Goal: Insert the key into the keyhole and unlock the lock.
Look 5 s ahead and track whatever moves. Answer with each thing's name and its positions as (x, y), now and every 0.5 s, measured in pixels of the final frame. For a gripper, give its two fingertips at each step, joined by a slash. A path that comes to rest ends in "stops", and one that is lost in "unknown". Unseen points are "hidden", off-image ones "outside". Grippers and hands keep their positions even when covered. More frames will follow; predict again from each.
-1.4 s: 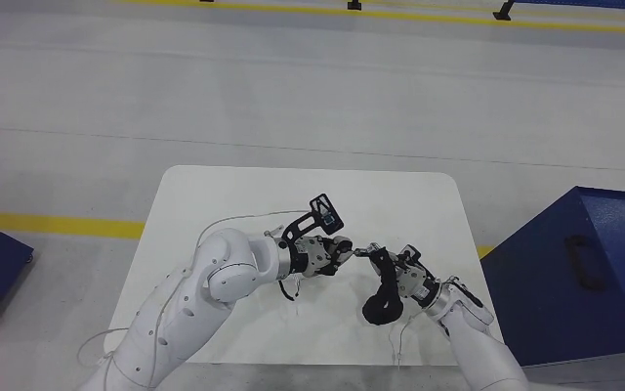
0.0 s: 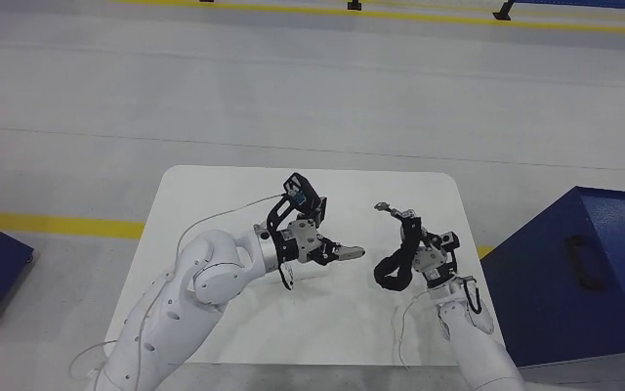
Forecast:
black fabric-covered chain lock: (398, 259) (390, 267) (385, 273) (386, 273) (392, 269) (397, 266) (401, 262) (399, 261) (392, 262) (388, 264) (383, 269)
silver keys on a ring: (388, 208) (374, 223) (368, 232) (370, 235) (378, 234) (384, 232) (386, 229) (382, 227) (373, 227) (375, 227) (382, 229)
robot's left gripper: (330, 205)/(365, 254) (369, 241)/(401, 267) (386, 251)/(419, 269) (396, 250)/(423, 260) (400, 253)/(426, 261) (393, 252)/(413, 253) (388, 250)/(408, 253) (380, 248)/(413, 255) (393, 239)/(412, 242) (399, 237)/(401, 238) (393, 237)/(393, 237)
robot's right gripper: (407, 218)/(406, 218) (397, 227)/(396, 227) (391, 231)/(390, 231) (387, 237)/(386, 237) (390, 237)/(388, 238) (404, 229)/(403, 229) (400, 226)/(399, 226) (415, 217)/(414, 217) (400, 226)/(400, 225) stops

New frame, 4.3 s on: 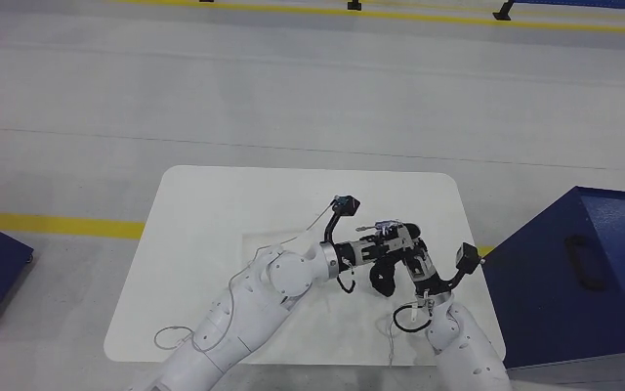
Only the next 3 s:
black fabric-covered chain lock: (391, 262) (385, 267) (380, 272) (374, 278) (368, 285) (366, 281) (366, 281)
silver keys on a ring: (372, 227) (379, 228) (386, 229) (393, 231) (382, 241) hidden hidden
robot's left gripper: (398, 239)/(403, 240) (398, 238)/(399, 238) (378, 244)/(394, 244) (363, 232)/(393, 231) stops
robot's right gripper: (400, 225)/(400, 224) (399, 225)/(399, 225) (408, 221)/(408, 221) (406, 229)/(407, 229) (390, 242)/(391, 242) (427, 226)/(426, 222) (450, 228)/(447, 213)

